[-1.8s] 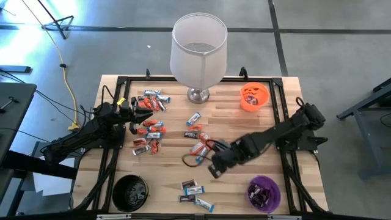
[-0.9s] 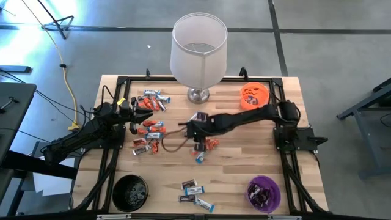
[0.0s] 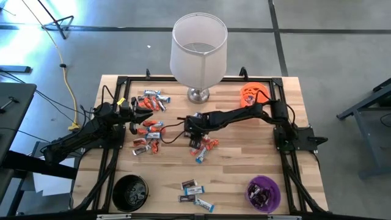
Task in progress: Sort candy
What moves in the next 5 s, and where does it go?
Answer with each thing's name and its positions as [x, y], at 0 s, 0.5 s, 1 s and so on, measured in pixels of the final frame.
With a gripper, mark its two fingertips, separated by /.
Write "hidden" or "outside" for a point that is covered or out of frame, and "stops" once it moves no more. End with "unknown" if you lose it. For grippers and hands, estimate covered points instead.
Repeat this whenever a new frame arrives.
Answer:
dark brown chocolate bar: [191, 135] [191, 135] hidden hidden hidden hidden hidden hidden hidden hidden [259, 194]
robot's right gripper: [191, 137]/[192, 132] [191, 139]/[192, 134] [192, 137]/[193, 135] [189, 135]/[189, 135] [205, 142]/[205, 142] [220, 171]/[220, 171] [242, 199]/[242, 199] [245, 198]/[245, 198] [268, 179]/[269, 179] [264, 191]/[268, 189] [235, 183]/[239, 179]

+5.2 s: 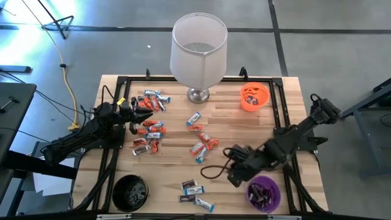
robot's right gripper: [227, 171]/[230, 165] [212, 147]/[214, 141] [208, 159]/[211, 154] [202, 173]/[202, 166] [197, 181]/[198, 174] [195, 179]/[195, 172] [193, 175]/[195, 169] [191, 182]/[191, 176] [192, 189]/[192, 182] [190, 189]/[190, 183] [190, 183]/[190, 178]

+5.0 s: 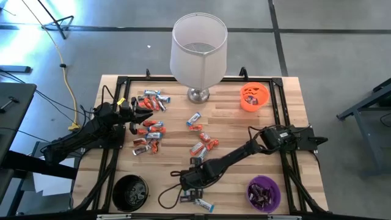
robot's right gripper: [190, 182]/[190, 178] [191, 180]/[191, 180] [206, 174]/[206, 174] [220, 170]/[220, 169] [237, 167]/[238, 167] [258, 182]/[258, 182] [267, 195]/[268, 194] [263, 200]/[267, 198] [239, 188]/[242, 185] [213, 189]/[213, 184] [195, 195]/[195, 189]

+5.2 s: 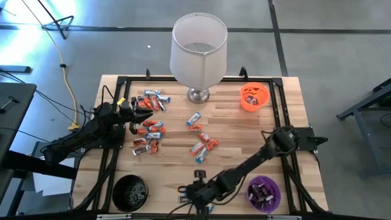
robot's right gripper: [191, 198]/[191, 193] [190, 200]/[190, 194] [194, 204]/[194, 198] [194, 203]/[194, 201] [193, 202]/[193, 202] [219, 182]/[219, 182] [248, 180]/[248, 180] [262, 192]/[262, 192] [261, 193]/[262, 192] [258, 198]/[261, 197] [240, 175]/[242, 172]

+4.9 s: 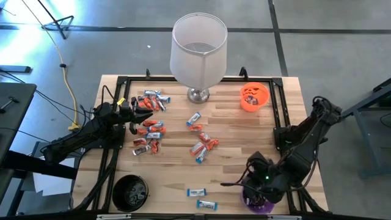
robot's right gripper: [243, 180]/[246, 177] [231, 155]/[233, 151] [233, 127]/[236, 123] [232, 123]/[235, 120] [239, 123]/[241, 120] [248, 118]/[251, 115] [228, 126]/[230, 123] [208, 152]/[209, 148] [209, 160]/[209, 156] [209, 152]/[208, 148] [207, 155]/[206, 152]

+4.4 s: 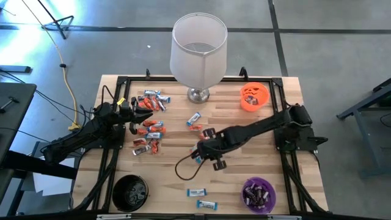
blue and white candy bar: [202, 156] [202, 156] [202, 156] [202, 156] [196, 156] [194, 156] [194, 157] hidden hidden hidden [235, 111]
robot's right gripper: [208, 154]/[207, 150] [209, 154]/[207, 151] [206, 154]/[205, 150] [205, 158]/[202, 153] [200, 160]/[198, 155] [198, 159]/[197, 156] [199, 159]/[198, 159] [205, 158]/[205, 158] [214, 147]/[214, 147] [224, 124]/[224, 124] [238, 112]/[238, 112]

